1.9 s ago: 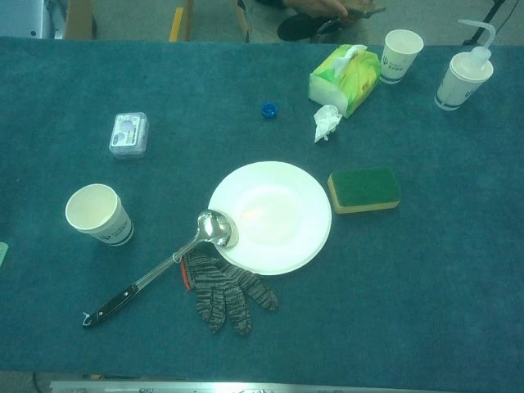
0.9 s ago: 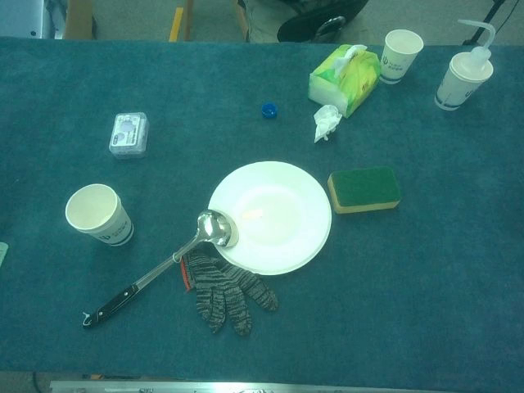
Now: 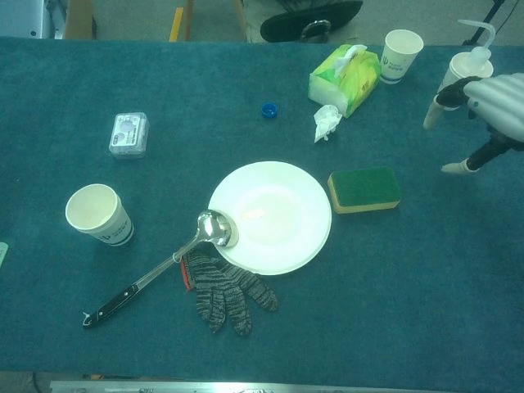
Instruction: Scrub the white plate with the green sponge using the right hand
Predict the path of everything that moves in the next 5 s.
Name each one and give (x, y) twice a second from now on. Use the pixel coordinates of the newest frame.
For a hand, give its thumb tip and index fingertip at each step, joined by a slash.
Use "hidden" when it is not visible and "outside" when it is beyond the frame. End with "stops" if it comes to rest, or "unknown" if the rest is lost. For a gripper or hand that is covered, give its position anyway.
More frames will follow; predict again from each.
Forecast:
green and yellow sponge: (364, 190) (364, 190) (364, 190) (364, 190) (351, 175) (347, 161) (355, 163) (323, 176) (286, 188) (264, 190) (259, 209)
five-fingered robot hand: (443, 169)/(427, 127) (407, 192)/(390, 154) (391, 206)/(377, 165) (388, 209)/(375, 167) (377, 190)/(361, 153) (374, 174)/(354, 139) (383, 174)/(361, 140) (352, 181)/(326, 151) (313, 189)/(286, 164) (292, 186)/(265, 165) (287, 204)/(257, 182)
human hand on the right: outside outside outside (325, 6)/(323, 18) (315, 8)/(322, 19) (312, 6)/(324, 19) (323, 8)/(326, 20) (330, 6)/(328, 21) stops

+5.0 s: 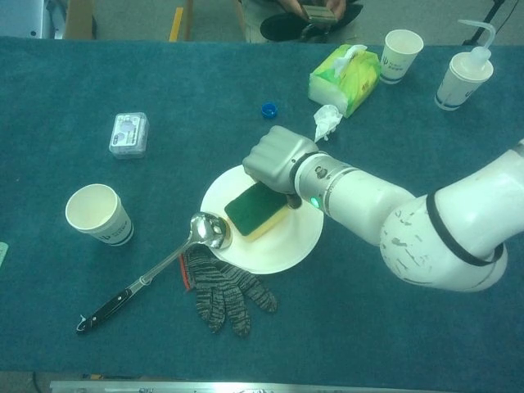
green and yellow sponge: (259, 209) (254, 212) (270, 201) (262, 204) (267, 202) (279, 198) (271, 205) (265, 208) (285, 197) (326, 184) (358, 186)
five-fingered robot hand: (287, 204)/(257, 182) (283, 206)/(252, 185) (299, 195)/(268, 174) (291, 197)/(259, 177) (296, 196)/(263, 176) (308, 192)/(276, 172) (299, 199)/(266, 180) (293, 203)/(260, 184) (314, 194)/(282, 172) (357, 184)/(327, 157) (390, 191)/(361, 160)
human hand on the right: (330, 7)/(331, 22) (331, 7)/(331, 22) (331, 7)/(331, 22) (331, 7)/(331, 22) (327, 7)/(330, 22) (324, 6)/(326, 19) (323, 3)/(319, 16) (319, 4)/(313, 16) (314, 4)/(307, 13) (308, 5)/(304, 12) (305, 7)/(305, 16)

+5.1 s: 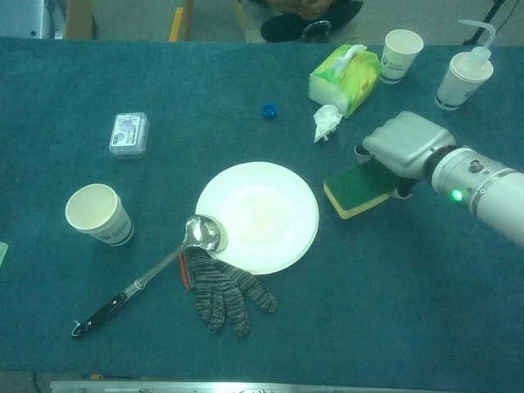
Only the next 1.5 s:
five-fingered robot hand: (393, 193)/(363, 162) (387, 190)/(344, 143) (410, 162)/(377, 98) outside

